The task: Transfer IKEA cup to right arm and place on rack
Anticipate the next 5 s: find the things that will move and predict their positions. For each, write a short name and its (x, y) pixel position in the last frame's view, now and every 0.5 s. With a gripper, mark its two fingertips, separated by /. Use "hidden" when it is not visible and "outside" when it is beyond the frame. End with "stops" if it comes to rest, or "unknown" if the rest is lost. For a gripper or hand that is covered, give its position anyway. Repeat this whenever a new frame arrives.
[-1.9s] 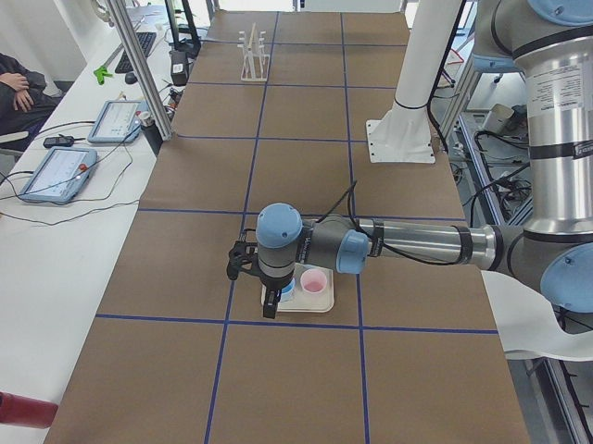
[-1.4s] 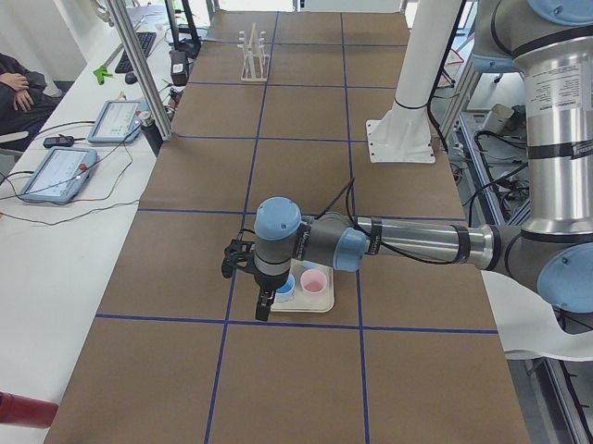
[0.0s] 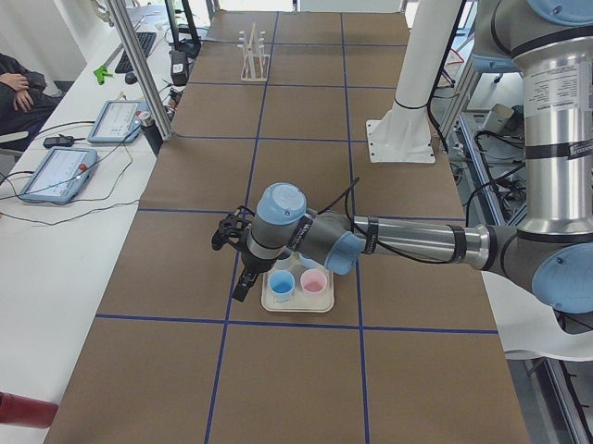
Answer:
light blue cup: (282, 286) (282, 286) (282, 286) (282, 286) (282, 286) (282, 286) (282, 286) (282, 284) (282, 283) (279, 281) (257, 267)
robot's left gripper: (236, 294)/(252, 266) (220, 289)/(238, 263) (209, 283)/(231, 257) (212, 262)/(235, 239) (231, 272)/(252, 247) (257, 293)/(272, 268) (266, 301)/(282, 277) (271, 303)/(283, 283) (275, 296)/(282, 287) (277, 286)/(278, 286) (252, 285)/(253, 284)
robot's right gripper: (294, 1)/outside outside outside (289, 2)/outside (291, 15)/(285, 11) (293, 31)/(288, 27) (296, 37)/(290, 33) (297, 38)/(291, 34) (297, 38)/(291, 34) (298, 38)/(291, 34) (292, 39)/(284, 36)

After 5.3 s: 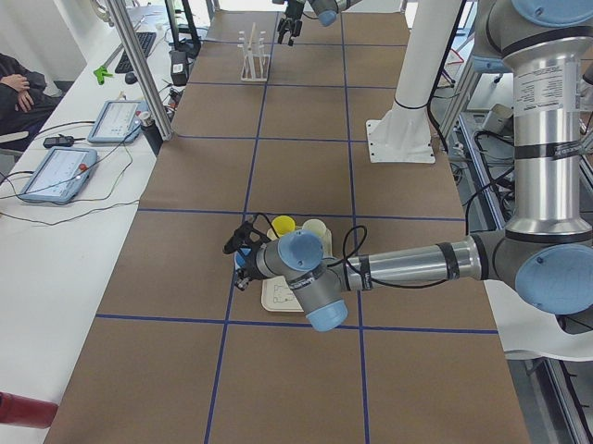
light blue cup: (244, 260) (247, 184) (251, 111) (262, 87) (271, 79) (279, 80) (287, 82) stops
robot's left gripper: (240, 268)/(240, 267) (239, 186)/(240, 185) (256, 128)/(256, 127) (269, 94)/(268, 93) (279, 91)/(279, 90) (287, 92)/(287, 91) (293, 95)/(292, 94) (296, 97)/(296, 96) (296, 97)/(296, 96) (296, 97)/(296, 97) (297, 101)/(296, 87)
robot's right gripper: (291, 45)/(281, 43) (282, 64)/(270, 60) (289, 81)/(273, 74) (299, 95)/(280, 88) (308, 95)/(287, 89) stops

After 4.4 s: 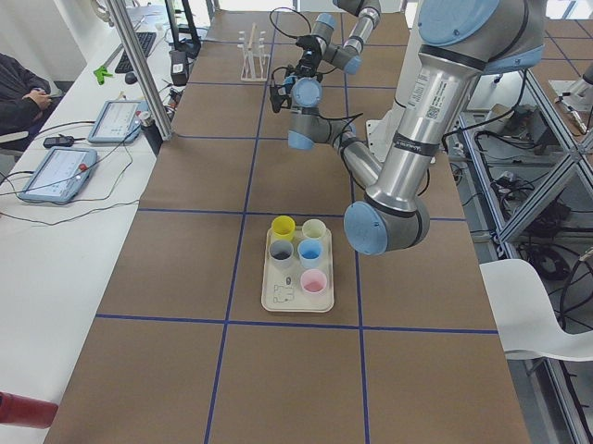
light blue cup: (290, 83) (290, 83) (291, 83) (279, 73) (254, 52) (230, 32) (231, 17) (234, 19) (237, 24) (239, 27) (239, 30)
robot's left gripper: (296, 97)/(296, 97) (297, 101)/(296, 88) (290, 110)/(289, 85) (274, 140)/(276, 114) (272, 155)/(277, 130) stops
robot's right gripper: (304, 95)/(289, 91) (304, 95)/(289, 91) (304, 94)/(289, 90) (293, 95)/(280, 91) (262, 79)/(252, 72) (242, 38)/(230, 30) (237, 14)/(225, 10) (237, 3)/(226, 4) (241, 12)/(229, 12) (245, 16)/(234, 16) (246, 20)/(234, 21)

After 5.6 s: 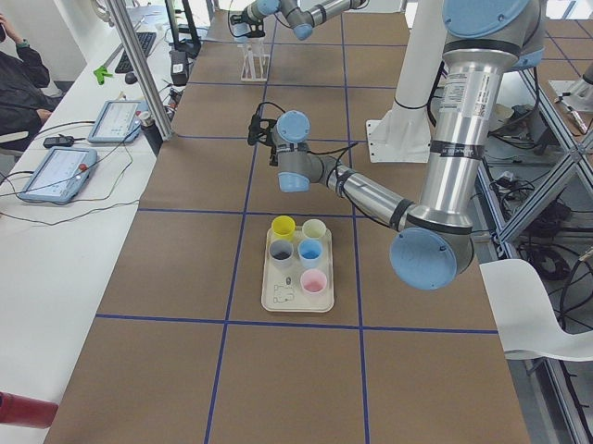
light blue cup: (240, 32) (241, 40) (242, 43) stops
robot's left gripper: (273, 157)/(278, 132) (273, 157)/(278, 132) (273, 157)/(278, 132) (272, 157)/(277, 132) (258, 165)/(267, 141) (247, 196)/(262, 175) (248, 224)/(263, 204) (243, 253)/(257, 232) (249, 269)/(262, 247) (266, 263)/(278, 240) (270, 266)/(282, 244)
robot's right gripper: (246, 22)/(235, 23) (247, 23)/(234, 24) (249, 24)/(233, 24) (249, 26)/(232, 22) (258, 41)/(241, 30) (269, 58)/(255, 45) (281, 75)/(267, 63) (285, 79)/(272, 67) stops

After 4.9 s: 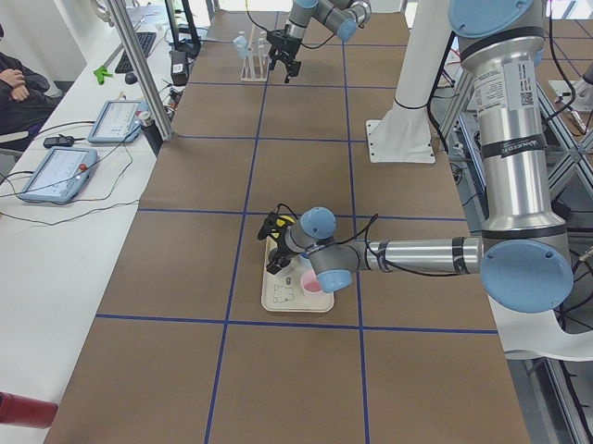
grey cup: (281, 254) (281, 254) (281, 254) (281, 254) (281, 254) (281, 254) (280, 254) (279, 253) (274, 249) (254, 230) (249, 185)
robot's left gripper: (270, 266)/(281, 244) (273, 265)/(285, 243) (267, 269)/(280, 246) (260, 273)/(273, 250) (261, 274)/(273, 253) (265, 271)/(274, 255) (269, 268)/(277, 255) (272, 265)/(275, 259) (272, 261)/(272, 260) (251, 252)/(251, 252) (243, 200)/(243, 199)
robot's right gripper: (287, 81)/(273, 70) (288, 83)/(274, 71) (288, 85)/(275, 73) (289, 86)/(275, 74) (289, 86)/(275, 74) (287, 87)/(274, 75) (287, 88)/(274, 75) (287, 87)/(274, 75) (287, 87)/(273, 75) (285, 89)/(271, 77) (282, 94)/(268, 82)

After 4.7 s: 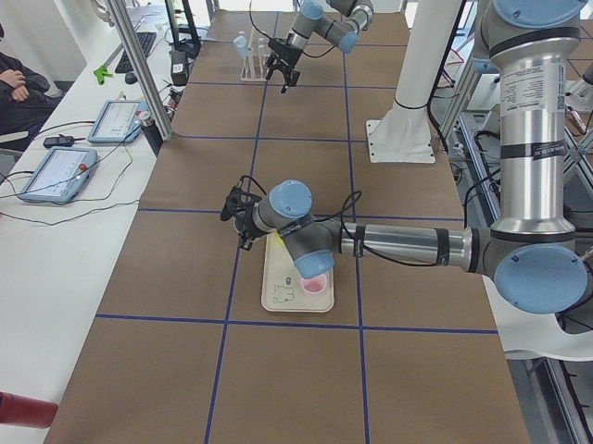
grey cup: (245, 222) (254, 154) (263, 105) (273, 96) (283, 88) (285, 92) stops
robot's left gripper: (243, 236)/(243, 235) (252, 168)/(252, 167) (267, 112)/(266, 111) (285, 98)/(284, 98) (290, 98)/(289, 97) (291, 102)/(291, 102) (292, 107)/(292, 106) stops
robot's right gripper: (283, 91)/(270, 79) (283, 96)/(269, 83) (289, 102)/(274, 89) (297, 103)/(279, 93) (301, 106)/(281, 96) stops

